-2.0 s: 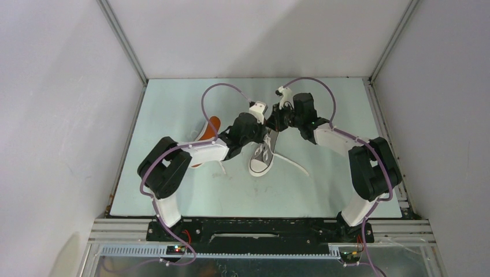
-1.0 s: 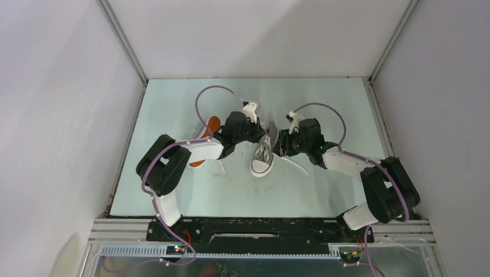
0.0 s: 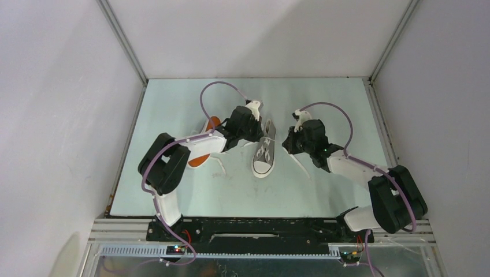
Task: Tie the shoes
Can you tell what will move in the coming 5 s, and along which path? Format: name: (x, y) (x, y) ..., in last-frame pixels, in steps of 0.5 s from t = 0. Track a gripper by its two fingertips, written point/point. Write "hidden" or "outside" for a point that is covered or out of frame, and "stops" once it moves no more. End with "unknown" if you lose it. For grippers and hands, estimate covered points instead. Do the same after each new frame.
robot's right gripper: (284, 144)/(284, 144) (284, 149)/(284, 149) (284, 148)/(284, 148) (282, 142)/(283, 143) (278, 140)/(290, 148) (277, 140)/(281, 154) (287, 136)/(287, 145) (285, 136)/(285, 136) (279, 131)/(279, 131) (274, 129)/(275, 130) (272, 129)/(273, 130)

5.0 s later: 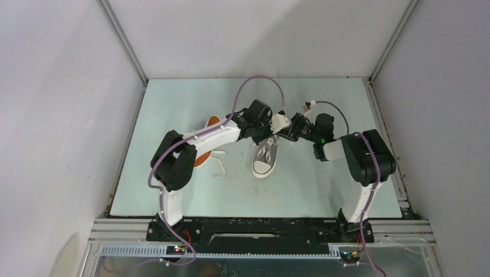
robot's left gripper: (266, 138)/(266, 138) (267, 137)/(267, 137) (266, 134)/(268, 138) (254, 130)/(261, 142) (255, 130)/(264, 138) (261, 130)/(267, 135) (264, 130)/(269, 134) (270, 129)/(271, 129) (272, 134)/(272, 134) (272, 139)/(272, 139) (274, 132)/(274, 132)

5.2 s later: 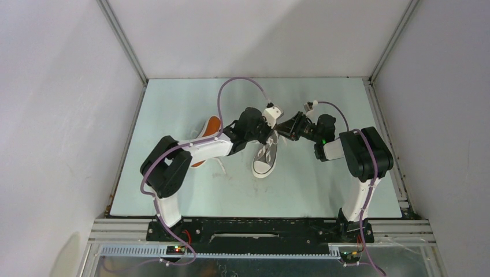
robot's left gripper: (274, 133)/(274, 133) (276, 135)/(276, 135) (268, 134)/(273, 139) (271, 134)/(271, 134) (273, 133)/(273, 133) (274, 134)/(274, 134) (272, 133)/(272, 133) (269, 130)/(273, 133) (246, 115)/(261, 117) (261, 115)/(269, 114) (272, 128)/(279, 127)

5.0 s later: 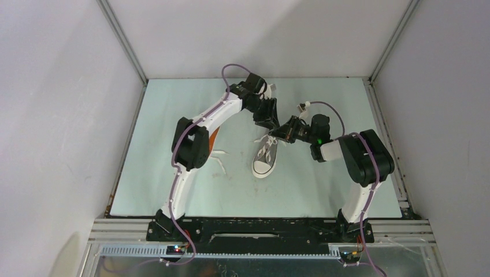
robot's left gripper: (272, 128)/(279, 127) (273, 134)/(274, 134) (268, 133)/(268, 133) (260, 130)/(260, 130) (259, 134)/(259, 134) (265, 135)/(265, 135) (268, 139)/(268, 139) (274, 138)/(274, 138) stops

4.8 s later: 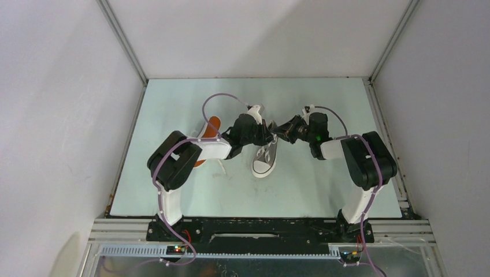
robot's right gripper: (270, 130)/(270, 130) (271, 131)/(271, 131) (276, 132)/(276, 132) (280, 132)/(280, 132) (279, 131)/(279, 132) (279, 131)/(280, 134) (280, 131)/(284, 135) (279, 129)/(287, 133) (281, 136)/(287, 137) stops

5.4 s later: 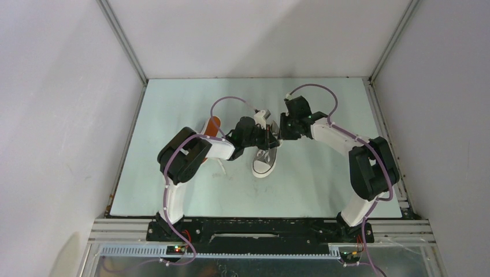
robot's right gripper: (279, 138)/(283, 138) (281, 139)/(282, 139) (278, 137)/(278, 137) (274, 128)/(274, 128) (271, 123)/(271, 123) (268, 122)/(269, 122) (270, 121)/(278, 123) (285, 141)/(290, 142) (279, 140)/(282, 141) (276, 141)/(280, 142) (275, 141)/(277, 142)

